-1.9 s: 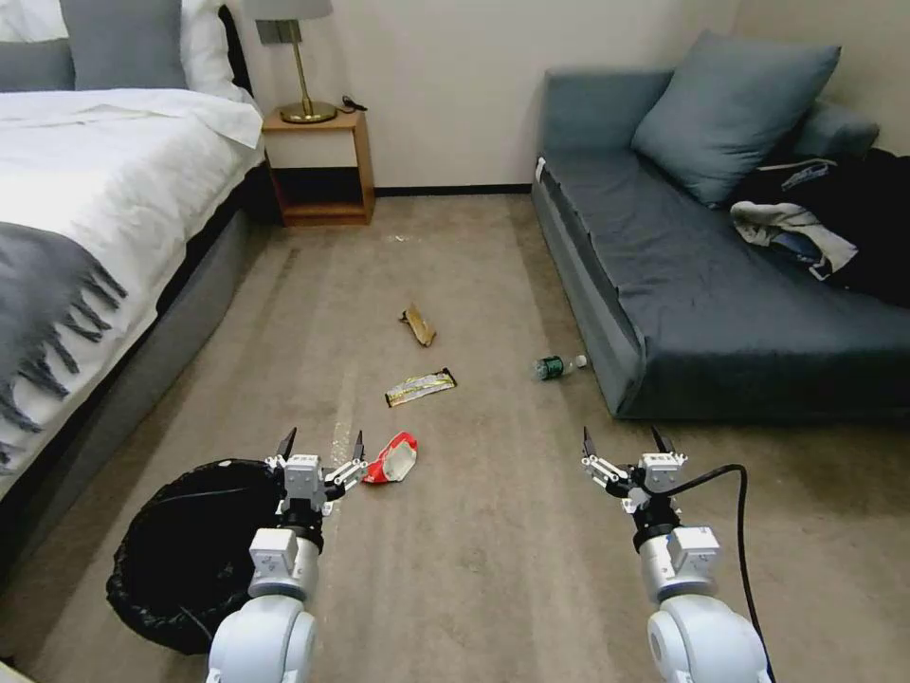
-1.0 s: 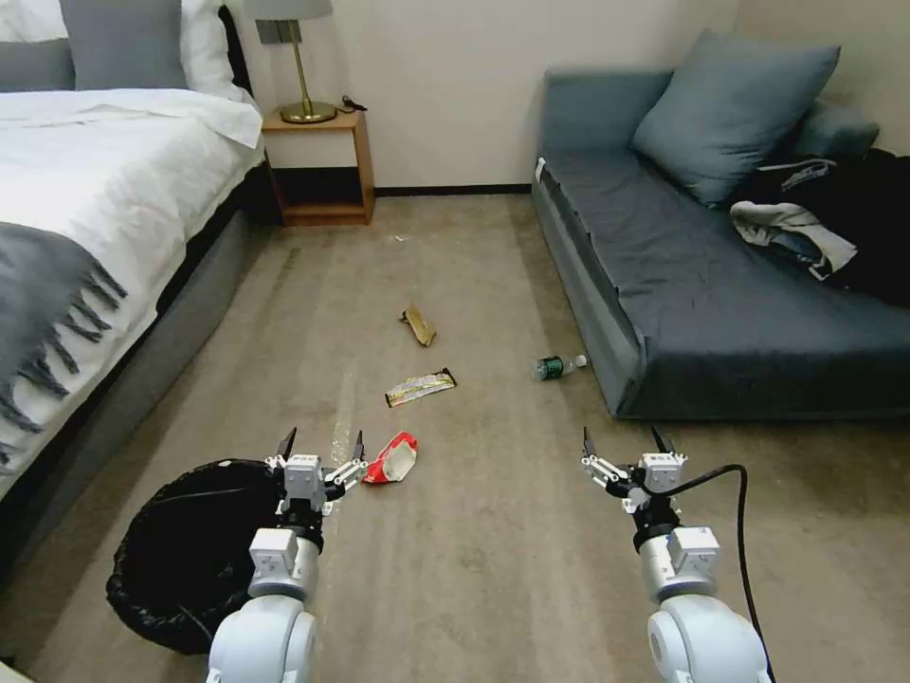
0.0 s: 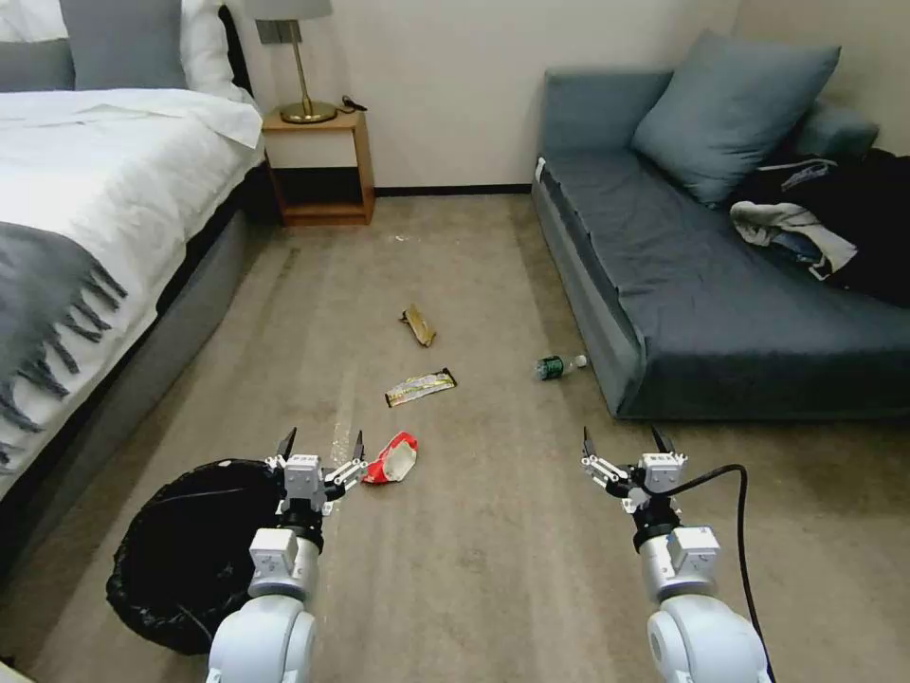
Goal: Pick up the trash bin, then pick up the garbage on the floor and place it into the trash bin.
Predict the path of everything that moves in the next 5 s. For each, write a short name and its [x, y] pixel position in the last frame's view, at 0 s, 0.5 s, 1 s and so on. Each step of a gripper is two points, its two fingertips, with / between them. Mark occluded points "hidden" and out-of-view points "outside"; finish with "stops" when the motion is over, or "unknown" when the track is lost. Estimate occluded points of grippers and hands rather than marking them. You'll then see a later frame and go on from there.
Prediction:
robot's left gripper: [297, 432]/[361, 434] [297, 432]/[361, 434] [297, 432]/[361, 434] [297, 432]/[361, 434] [297, 432]/[361, 434] [297, 432]/[361, 434] [297, 432]/[361, 434] [251, 415]/[315, 409] [218, 408]/[284, 401] [221, 424]/[288, 420] [137, 484]/[212, 469]
robot's right gripper: [653, 428]/[587, 430] [653, 428]/[587, 430] [653, 428]/[587, 430] [653, 428]/[587, 430] [653, 428]/[587, 430] [653, 428]/[587, 430] [653, 428]/[587, 430] [647, 441]/[581, 440] [633, 444]/[566, 446] [642, 429]/[573, 438] [673, 387]/[595, 406]

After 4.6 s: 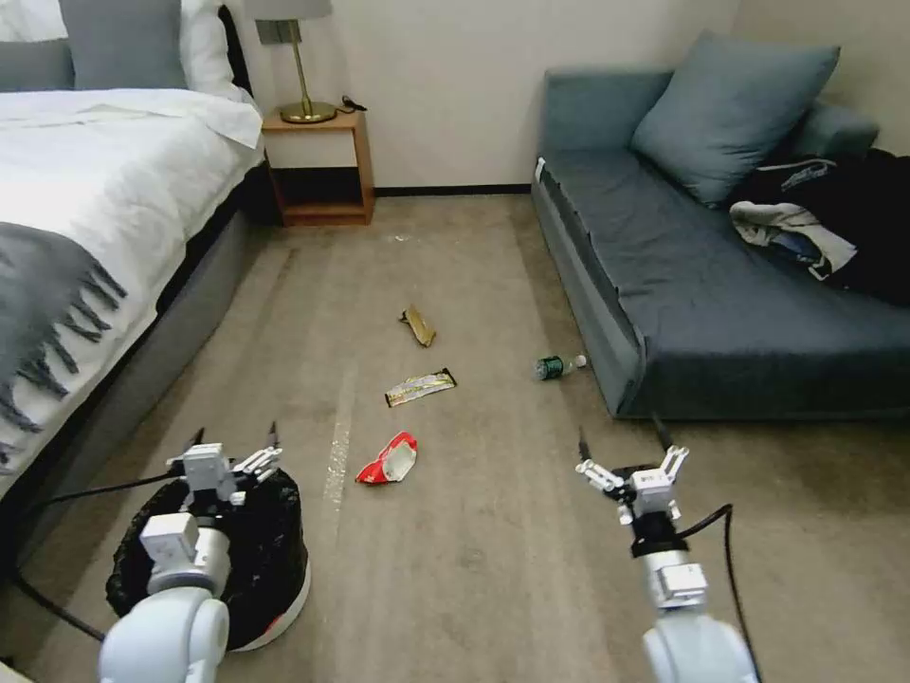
trash bin with black liner: [209, 556] [209, 556] [209, 556] [209, 556] [224, 556] [240, 555] [246, 545] [240, 521] [233, 497] stops
red and white wrapper: [390, 460] [390, 460] [390, 460] [390, 460] [390, 460] [390, 460] [390, 460] [390, 460] [390, 460] [387, 478] [384, 501]
silver and yellow wrapper: [421, 387] [421, 387] [421, 387] [421, 387] [421, 387] [421, 387] [421, 387] [421, 387] [421, 387] [419, 400] [417, 416]
plastic bottle with green label: [559, 367] [559, 367] [559, 367] [559, 367] [559, 367] [559, 367] [559, 367] [559, 367] [559, 367] [561, 378] [564, 393]
robot's left gripper: [207, 430]/[276, 423] [126, 495]/[203, 477] [72, 534]/[158, 513] [107, 563]/[184, 537] [132, 566]/[190, 546] [159, 556]/[179, 549] [172, 513]/[177, 512] [150, 461]/[153, 461] [153, 466]/[156, 466] stops
robot's right gripper: [651, 418]/[580, 429] [670, 389]/[592, 407] [675, 392]/[598, 407] [682, 392]/[605, 407] [680, 394]/[603, 408] [675, 397]/[600, 412] [665, 400]/[593, 407] [637, 402]/[570, 415] [630, 407]/[562, 423] stops

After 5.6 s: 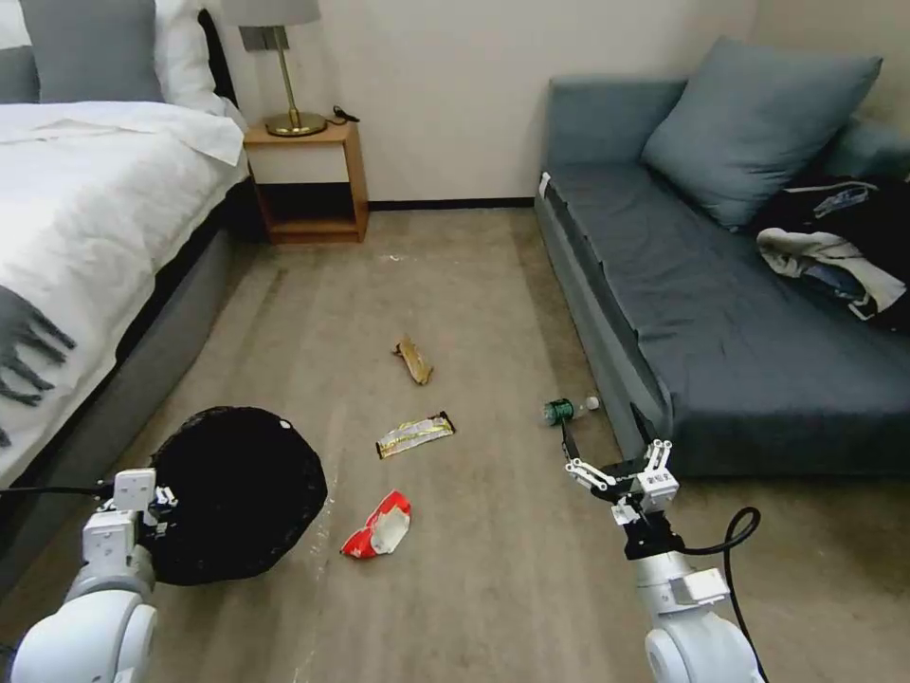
trash bin with black liner: [235, 495] [233, 494] [231, 493] [229, 492] [231, 489] [233, 487] [232, 489] [230, 488] [234, 489] [239, 501] [266, 498]
red and white wrapper: [380, 528] [376, 551] [373, 574] [370, 598] [370, 598] [370, 598] [369, 598] [368, 598] [380, 575] [391, 472] [297, 462]
silver and yellow wrapper: [415, 435] [414, 451] [412, 467] [411, 482] stops
plastic bottle with green label: [567, 410] [571, 425] [574, 439] [577, 454] stops
robot's left gripper: [156, 470]/[158, 470] [156, 469]/[158, 469] [150, 468]/[153, 468] [149, 469]/[152, 469] [152, 464]/[155, 464] [149, 467]/[152, 466] [148, 468]/[151, 468] [147, 468]/[149, 467] [150, 467]/[153, 467] [159, 479]/[162, 479] [186, 479]/[189, 479]
robot's right gripper: [633, 408]/[565, 423] [631, 408]/[563, 423] [572, 440]/[512, 466] [488, 516]/[439, 543] [441, 544]/[391, 566] [430, 560]/[380, 582] [414, 578]/[363, 596] [399, 577]/[376, 585] [399, 577]/[399, 578] [405, 446]/[405, 446] [321, 440]/[321, 440]

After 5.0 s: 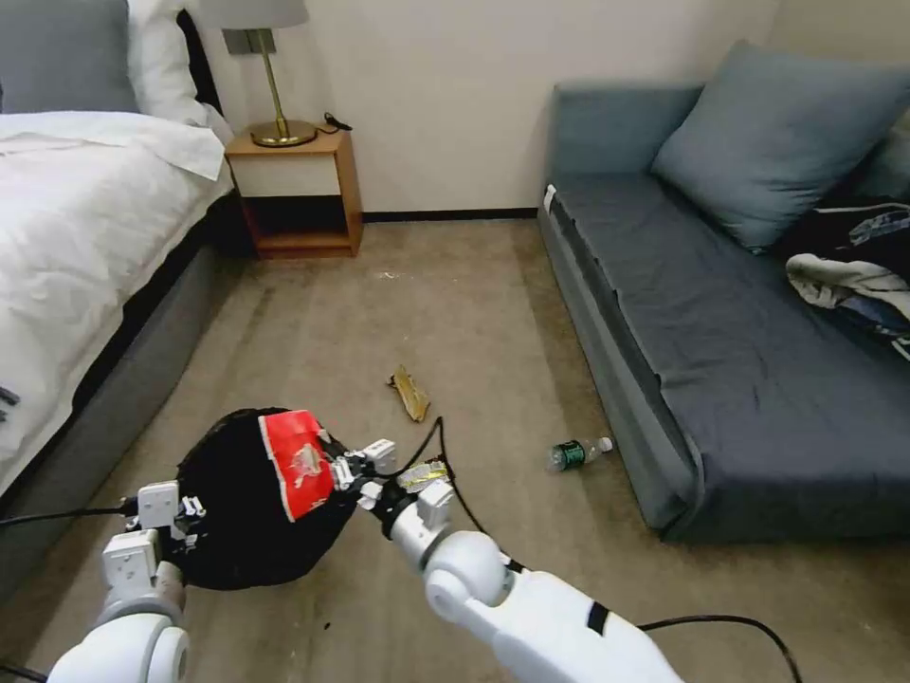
trash bin with black liner: [266, 498] [275, 495] [266, 494] [245, 495] stops
red and white wrapper: [297, 462] [284, 484] [280, 508] [252, 508] stops
silver and yellow wrapper: [411, 482] [411, 482] [411, 482] [411, 482] [411, 482] [410, 485] [409, 495] [407, 514] [406, 536] [404, 563] [402, 578]
plastic bottle with green label: [577, 454] [577, 454] [577, 454] [577, 454] [577, 454] [578, 456] [580, 465] [584, 481] [590, 502] [596, 524] [600, 538]
robot's left gripper: [186, 479]/[189, 479] [195, 475]/[198, 475] [193, 475]/[196, 475] [163, 475]/[166, 474] [157, 475]/[159, 474] [156, 473]/[158, 473] stops
robot's right gripper: [321, 440]/[321, 440] [299, 453]/[295, 456] [328, 439]/[296, 458] [452, 427]/[401, 457] [563, 424]/[506, 436] [566, 435]/[506, 447] [560, 433]/[502, 445] [558, 433]/[500, 447] [557, 433]/[499, 446] [554, 433]/[497, 448] [544, 433]/[488, 449]

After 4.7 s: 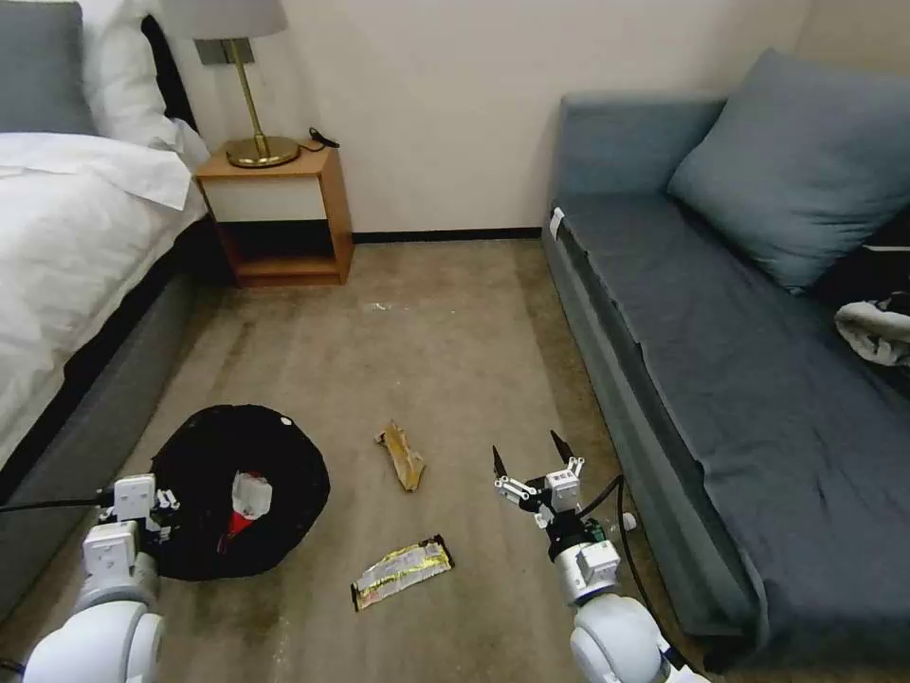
trash bin with black liner: [239, 492] [240, 490] [240, 488] [242, 488] [245, 488] [244, 490] [243, 489] [244, 489] [253, 499] [270, 503] [284, 497]
red and white wrapper: [247, 505] [247, 503] [247, 501] [249, 501] [252, 501] [252, 502] [252, 501] [252, 502] [264, 511] [285, 515] [301, 513]
silver and yellow wrapper: [402, 573] [402, 581] [401, 589] [401, 591] [401, 591] [401, 591] [401, 586] [403, 573] [403, 487] [374, 431] [332, 452]
robot's left gripper: [157, 472]/[160, 471] [152, 459]/[154, 459] [156, 462]/[158, 462] [158, 466]/[160, 466] [160, 467]/[163, 466] [161, 469]/[163, 469] [160, 468]/[163, 467] [161, 469]/[163, 468] [176, 482]/[179, 481] [191, 483]/[193, 482] [206, 477]/[208, 477]
robot's right gripper: [552, 434]/[495, 449] [517, 438]/[466, 464] [475, 505]/[442, 546] [461, 524]/[429, 563] [462, 540]/[431, 577] [455, 554]/[431, 584] [449, 564]/[437, 580] [446, 566]/[446, 566] [445, 449]/[445, 449] [427, 392]/[426, 392] [376, 434]/[376, 434]

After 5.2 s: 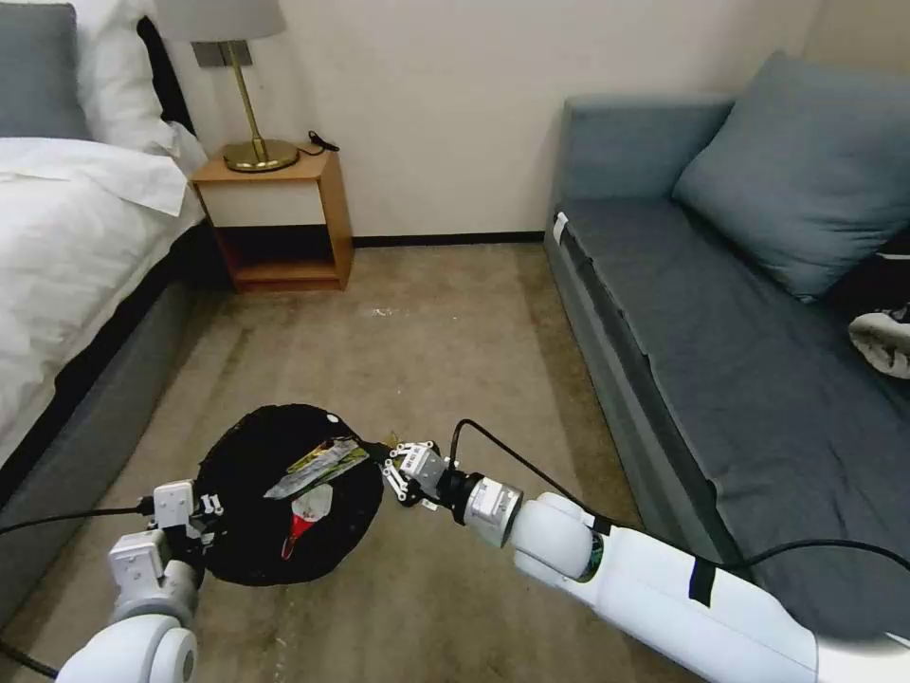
trash bin with black liner: [289, 495] [291, 498] [290, 491] [283, 484] [273, 478] [271, 477] [270, 477] [269, 480] [270, 482] [276, 487] [287, 490]
red and white wrapper: [307, 512] [303, 511] [306, 502] [300, 493] [291, 485] [289, 484] [289, 484] [287, 486] [288, 488] [293, 493] [307, 497]
silver and yellow wrapper: [317, 468] [330, 495] [314, 508] [299, 509] [288, 503] [286, 501] [286, 502] [285, 505] [285, 506] [291, 511] [306, 514]
plastic bottle with green label: hidden [603, 551] [603, 551] hidden hidden hidden hidden hidden hidden [522, 464] [392, 415]
robot's left gripper: [210, 477]/[212, 477] [212, 480]/[215, 480] [214, 475]/[216, 475] [194, 467]/[197, 466] [192, 460]/[194, 459] [189, 458]/[191, 458] [188, 459]/[190, 459] [187, 462]/[189, 462] [185, 461]/[188, 461] [195, 471]/[197, 471] [213, 472]/[215, 472]
robot's right gripper: [363, 445]/[363, 445] [352, 444]/[342, 459] [387, 410]/[351, 455] [524, 454]/[470, 465] [596, 495]/[545, 468] [610, 535]/[564, 500] [623, 558]/[577, 522] [626, 575]/[584, 538] [611, 552]/[593, 538] [517, 441]/[506, 438] [370, 422]/[359, 428]

